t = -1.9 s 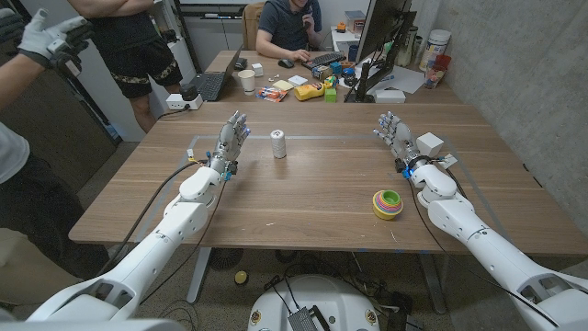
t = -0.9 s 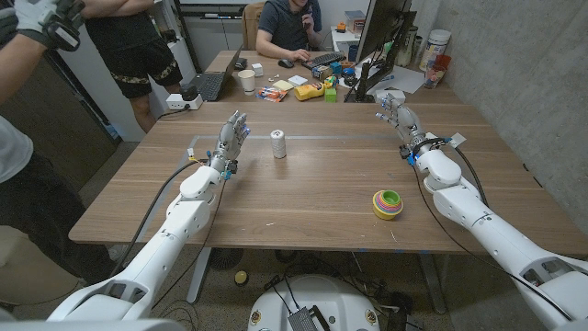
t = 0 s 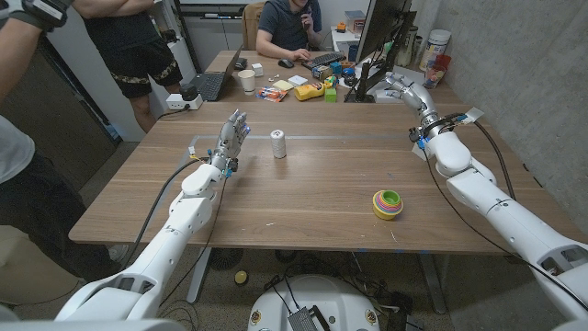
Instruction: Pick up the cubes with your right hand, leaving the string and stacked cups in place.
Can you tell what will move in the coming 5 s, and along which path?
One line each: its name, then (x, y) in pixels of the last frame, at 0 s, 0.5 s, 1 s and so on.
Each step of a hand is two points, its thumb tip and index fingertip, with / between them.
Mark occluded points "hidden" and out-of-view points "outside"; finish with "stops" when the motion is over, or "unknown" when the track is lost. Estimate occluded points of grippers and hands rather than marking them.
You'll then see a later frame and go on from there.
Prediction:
right robot hand: (386, 92)/(387, 75) (392, 73)/(396, 58) (401, 67)/(407, 48) (409, 62)/(418, 39) (413, 63)/(425, 39) (414, 68)/(427, 42) (414, 79)/(426, 53) (414, 89)/(425, 65) (414, 100)/(423, 78) (416, 110)/(422, 91) (418, 120)/(423, 103)
gloved human hand on the left: (6, 11)/(15, 18) (6, 11)/(15, 18) (6, 11)/(17, 18) (7, 11)/(18, 18) (7, 11)/(18, 18) (9, 11)/(21, 18) (12, 11)/(25, 19) stops
gloved human hand on the right: outside outside outside outside outside outside outside (109, 3)/(130, 6) (120, 14)/(138, 19) (125, 27)/(146, 35) (129, 39)/(149, 49)

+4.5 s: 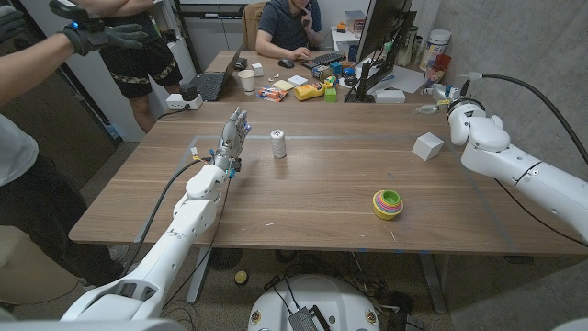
white cube: (428, 146) (428, 146) (428, 146) (428, 146) (427, 146) (426, 147) (426, 148) (426, 149) (427, 147) (428, 139) (430, 128)
right robot hand: (416, 110)/(422, 91) (418, 120)/(423, 103) (420, 129)/(424, 114) (416, 140)/(418, 124) (418, 146)/(417, 131) (420, 150)/(419, 134) (421, 151)/(420, 136) (421, 152)/(420, 137) (422, 150)/(421, 135) (424, 142)/(423, 127) (426, 131)/(426, 115)
gloved human hand on the left: (13, 11)/(26, 20) (13, 11)/(26, 20) (13, 11)/(26, 20) (13, 11)/(25, 20) (12, 11)/(24, 20) (10, 11)/(22, 19) (8, 11)/(19, 18) (5, 11)/(13, 18) (4, 11)/(11, 18) outside outside
gloved human hand on the right: (125, 27)/(146, 35) (129, 39)/(149, 49) (132, 51)/(152, 63) (134, 58)/(151, 70) (131, 63)/(148, 75) (127, 68)/(143, 81) (123, 70)/(137, 85) (120, 69)/(132, 83) (114, 63)/(126, 76) (105, 51)/(117, 64) (95, 38)/(106, 50)
bare human hand on the left: (305, 51)/(310, 58) (305, 51)/(310, 58) (305, 51)/(310, 58) (313, 41)/(317, 46) (329, 17)/(334, 20) (314, 16)/(318, 17) (299, 41)/(302, 45) (298, 46)/(301, 50) stops
bare human hand on the right: (303, 17)/(304, 9) (303, 17)/(304, 10) (303, 17)/(304, 10) (306, 18)/(309, 11) (309, 15)/(313, 9) (303, 11)/(306, 5) (294, 17)/(298, 10) (288, 24)/(293, 18) stops

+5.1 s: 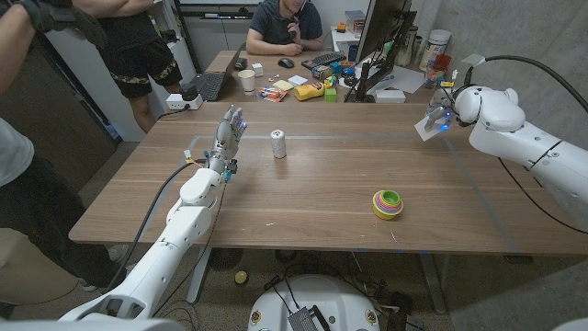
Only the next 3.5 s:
white cube: (430, 126) (432, 115) (434, 103) (438, 87) (442, 72) (444, 60) (446, 55) (447, 52)
right robot hand: (426, 129)/(426, 113) (428, 117)/(429, 101) (431, 105)/(432, 89) (434, 89)/(435, 73) (437, 74)/(438, 58) (440, 63)/(441, 47) (442, 59)/(442, 42) (443, 56)/(443, 39)
gloved human hand on the right: (93, 35)/(104, 47) (85, 21)/(96, 31) (78, 9)/(90, 18) outside outside outside outside outside

